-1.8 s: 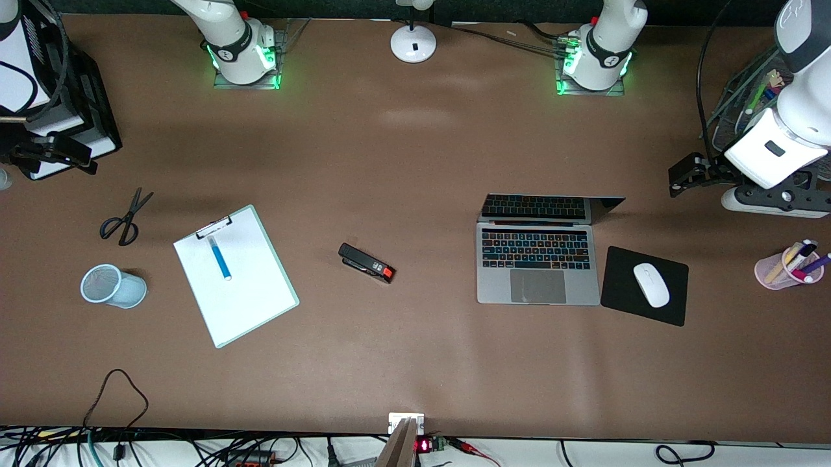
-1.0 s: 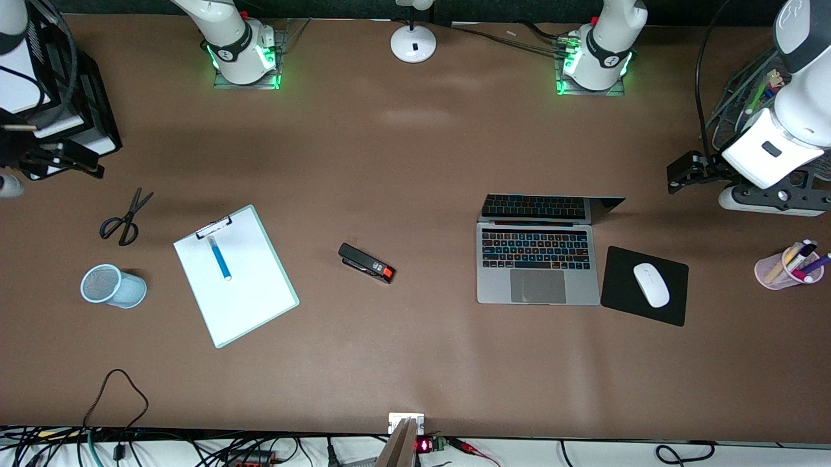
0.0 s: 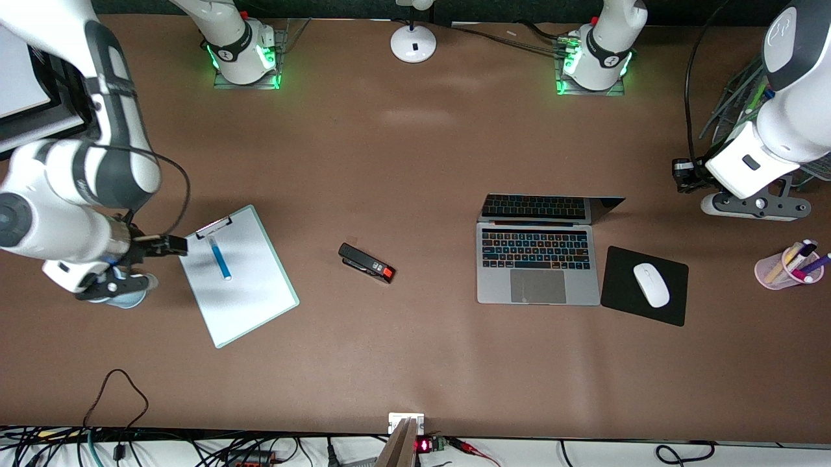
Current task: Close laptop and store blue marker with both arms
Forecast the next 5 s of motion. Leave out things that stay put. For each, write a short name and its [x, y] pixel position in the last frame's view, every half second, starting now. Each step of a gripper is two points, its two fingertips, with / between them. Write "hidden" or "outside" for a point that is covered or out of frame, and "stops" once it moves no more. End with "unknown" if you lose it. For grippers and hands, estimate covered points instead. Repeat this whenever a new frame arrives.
robot's left gripper: [678, 187]/[685, 187] [646, 170]/[647, 170] [582, 156]/[582, 156] [558, 175]/[559, 175] [552, 201]/[552, 201] [550, 225]/[551, 225] [545, 248]/[545, 248] [546, 268]/[546, 268] [543, 283]/[543, 283] [537, 293]/[538, 293] [536, 298]/[536, 298]
robot's right gripper: [142, 260]/[183, 252] [164, 275]/[202, 264] [185, 281]/[220, 268] [196, 281]/[230, 267] [206, 285]/[231, 273] [213, 283]/[232, 274] [217, 282]/[232, 274] [222, 281]/[232, 276] [224, 280]/[230, 277] [218, 287]/[224, 284] [185, 297]/[192, 293]

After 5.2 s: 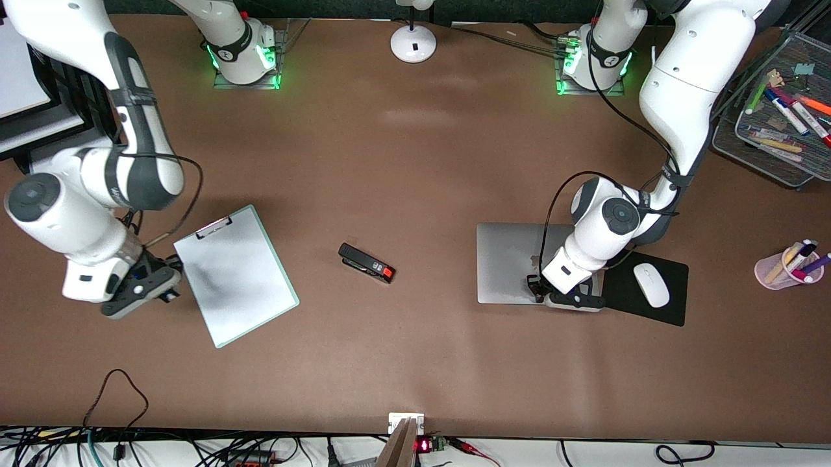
blue marker: hidden hidden hidden hidden hidden [93, 272] [97, 275] [101, 277] [103, 280] stops
robot's left gripper: [536, 299]/[537, 299] [544, 296]/[544, 296] [573, 259]/[574, 259] [609, 208]/[617, 209] [616, 183]/[659, 188] [662, 167]/[716, 170] [671, 171]/[722, 173] [670, 170]/[721, 173] [669, 170]/[720, 174] [652, 170]/[704, 177] [653, 169]/[706, 176]
robot's right gripper: [166, 299]/[174, 295] [140, 300]/[147, 295] [152, 287]/[159, 282] [129, 284]/[135, 277] [114, 275]/[118, 267] [101, 276]/[105, 268] [98, 283]/[102, 275] [107, 280]/[110, 273] [104, 288]/[108, 280] [101, 286]/[105, 278] [108, 284]/[112, 277]

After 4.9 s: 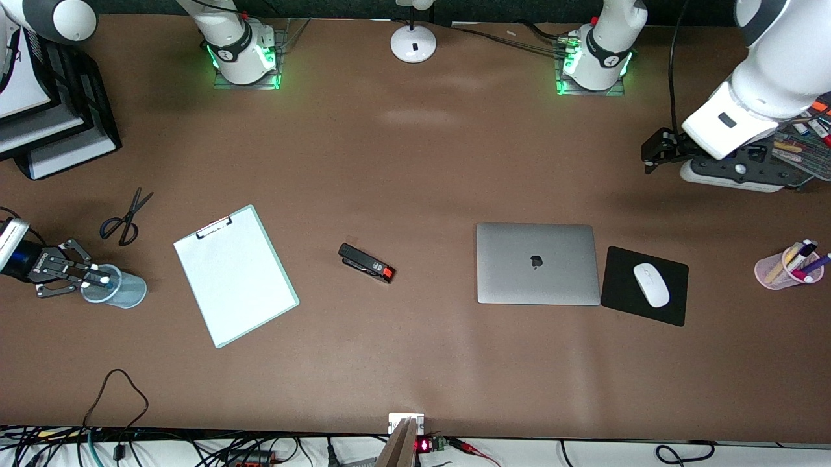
robot's left gripper: [648, 169]/[700, 176] [663, 170]/[718, 175] [675, 172]/[730, 176] stops
robot's right gripper: [108, 284]/[112, 277] [111, 285]/[115, 278] [106, 291]/[113, 277] [69, 291]/[86, 252] [45, 283]/[61, 239] [73, 276]/[92, 232] [108, 267]/[139, 228] [117, 243]/[156, 224] [106, 219]/[150, 214] [42, 194]/[92, 194] [35, 186]/[85, 191]

